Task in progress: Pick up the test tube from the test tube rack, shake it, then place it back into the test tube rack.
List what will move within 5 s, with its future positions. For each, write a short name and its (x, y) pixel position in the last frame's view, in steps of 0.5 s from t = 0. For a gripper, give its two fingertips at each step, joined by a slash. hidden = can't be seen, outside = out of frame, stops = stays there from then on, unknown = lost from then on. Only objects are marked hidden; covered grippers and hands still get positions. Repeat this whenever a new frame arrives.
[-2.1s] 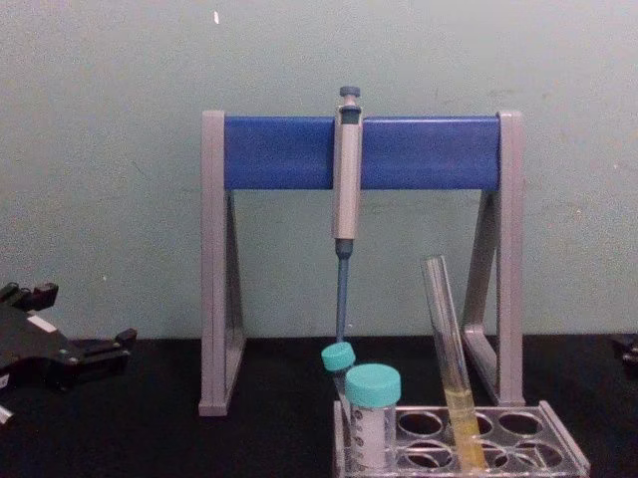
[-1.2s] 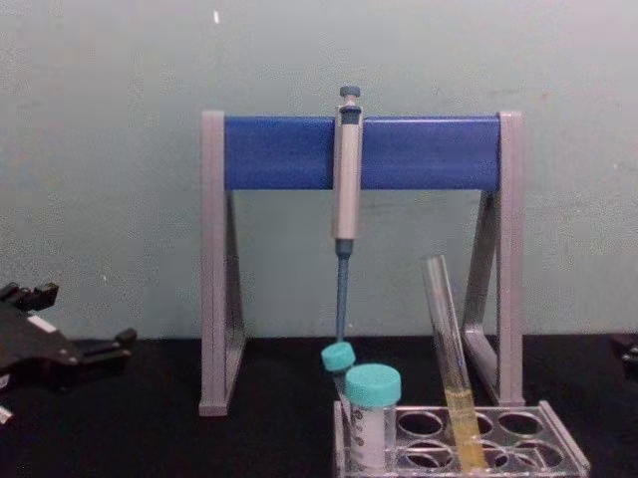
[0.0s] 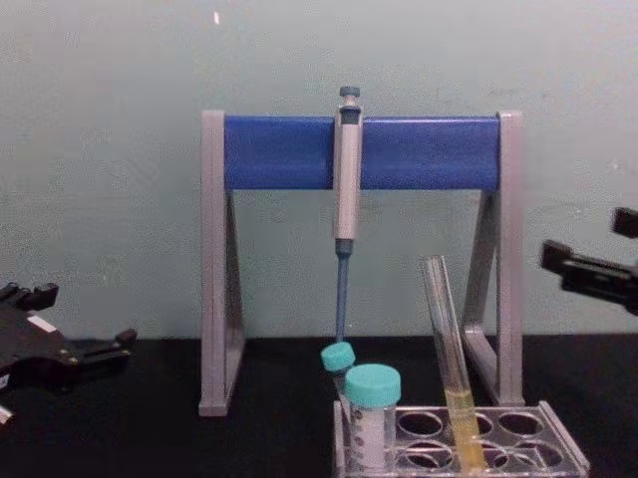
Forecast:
glass test tube with yellow liquid: (455, 370) (455, 370) (455, 370) (455, 370) (455, 370) (455, 370) (459, 354) (469, 312) (501, 211) (507, 202) (502, 218)
robot's right gripper: (549, 253)/(620, 218) (445, 275)/(509, 238) (408, 315)/(471, 279) (406, 333)/(468, 298) (406, 332)/(469, 296) (409, 330)/(464, 298) (424, 320)/(451, 306) (441, 281)/(457, 274) (492, 148)/(508, 145) (500, 146)/(517, 140) (485, 146)/(501, 141)

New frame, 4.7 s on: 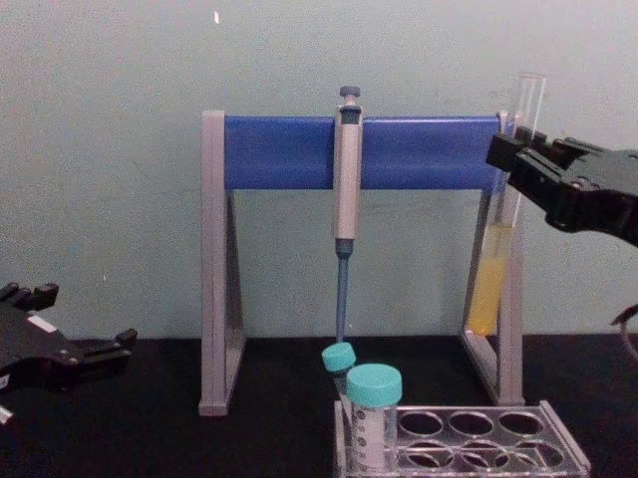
glass test tube with yellow liquid: (506, 203) (499, 228) (536, 215) (551, 200) (507, 216) (577, 253) (573, 223) (500, 208) (531, 244) (580, 234) (508, 212)
robot's right gripper: (497, 146)/(514, 140) (493, 160)/(505, 156) (569, 180)/(582, 170) (537, 149)/(554, 140) (486, 151)/(500, 146) (567, 191)/(577, 187) (568, 165)/(584, 155) (486, 146)/(502, 140) (514, 175)/(523, 170) (565, 178)/(578, 168) (497, 149)/(513, 142)

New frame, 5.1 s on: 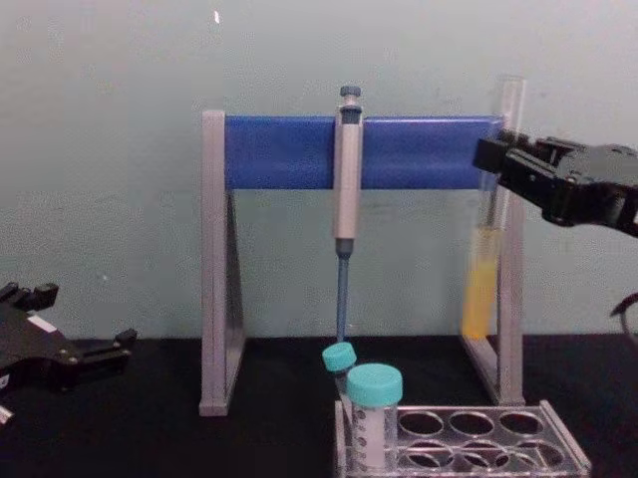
glass test tube with yellow liquid: (493, 207) (541, 243) (574, 219) (519, 205) (529, 232) (512, 243) (494, 273) (484, 299) (478, 321) (473, 342) (469, 360)
robot's right gripper: (484, 148)/(498, 142) (528, 174)/(537, 167) (561, 164)/(576, 155) (496, 141)/(511, 134) (515, 178)/(527, 171) (501, 179)/(513, 171) (480, 214)/(491, 206) (471, 236)/(483, 229) (465, 259)/(477, 252) (457, 287)/(469, 279) (450, 305)/(461, 296)

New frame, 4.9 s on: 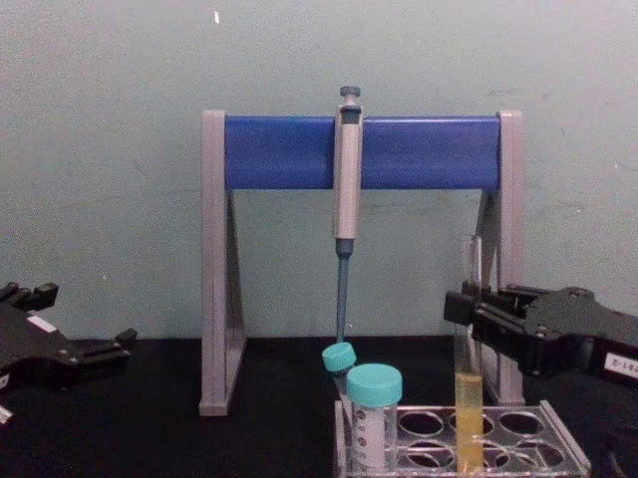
glass test tube with yellow liquid: (470, 358) (467, 367) (469, 372) (469, 372) (457, 370) stops
robot's right gripper: (451, 301)/(463, 292) (446, 315)/(458, 306) (449, 320)/(461, 311) (449, 319)/(461, 310) (440, 323)/(464, 304) (429, 332)/(476, 297) (429, 320)/(479, 282) (530, 187)/(605, 166) (574, 325)/outside (577, 346)/outside (576, 346)/outside

